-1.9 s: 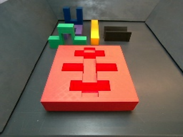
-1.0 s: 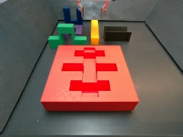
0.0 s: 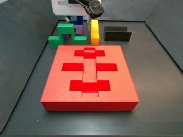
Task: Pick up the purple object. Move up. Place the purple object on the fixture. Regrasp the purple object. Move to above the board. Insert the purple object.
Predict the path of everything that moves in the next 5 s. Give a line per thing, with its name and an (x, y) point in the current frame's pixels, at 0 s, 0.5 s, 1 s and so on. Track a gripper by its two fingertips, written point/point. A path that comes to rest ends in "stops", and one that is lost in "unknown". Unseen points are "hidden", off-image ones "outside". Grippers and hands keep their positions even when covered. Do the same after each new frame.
purple U-shaped block: (72, 31) (72, 31) (72, 31) (72, 31) (71, 31) (71, 32) (70, 32) (69, 28) (71, 20) (79, 16) (86, 15)
gripper: (88, 29)/(71, 29) (87, 33)/(70, 33) (86, 35)/(70, 34) (85, 37)/(69, 36) (81, 37)/(74, 36) (81, 37)/(74, 37) (81, 38)/(74, 37) (80, 34)/(72, 33) (82, 25)/(74, 25) (92, 19)/(84, 19) (98, 19)/(90, 19)

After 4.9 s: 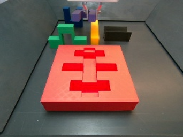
purple U-shaped block: (84, 15) (92, 12) (99, 11) (104, 13) (108, 17) (113, 21) (117, 23) (120, 25) (119, 27) (118, 28) (118, 28)
gripper: (97, 19)/(88, 19) (104, 15)/(96, 15) (112, 12)/(103, 12) (116, 14)/(107, 14) (122, 16)/(113, 17) (125, 22)/(117, 22) (131, 22)/(122, 22) (135, 25)/(126, 25) (131, 26)/(123, 26) (131, 27)/(122, 28) (138, 25)/(119, 26)

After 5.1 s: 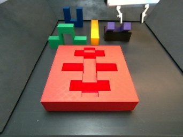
gripper: (141, 23)/(121, 24) (140, 21)/(121, 20) (140, 22)/(121, 22) (141, 22)/(121, 22) (143, 21)/(123, 22) (143, 21)/(124, 23) (139, 22)/(120, 23) (137, 23)/(119, 25) (135, 26)/(117, 27) (134, 27)/(117, 28) (130, 26)/(122, 27)

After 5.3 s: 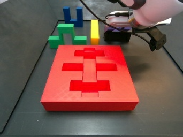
purple U-shaped block: (118, 28) (120, 26) (124, 11) hidden hidden hidden hidden (85, 1) (97, 15) (101, 40) (98, 56)
gripper: (130, 27)/(122, 27) (132, 26)/(124, 26) (134, 20)/(126, 20) outside outside outside outside outside outside/(106, 0) (128, 29)/(109, 30) (124, 48)/(105, 49)

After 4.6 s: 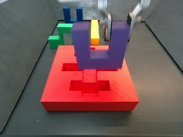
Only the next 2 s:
purple U-shaped block: (100, 45) (97, 58) (94, 67) (92, 71) (90, 73)
gripper: (127, 36)/(108, 36) (123, 50)/(105, 51) (119, 61)/(101, 62) (116, 64)/(99, 64) (113, 66)/(96, 66)

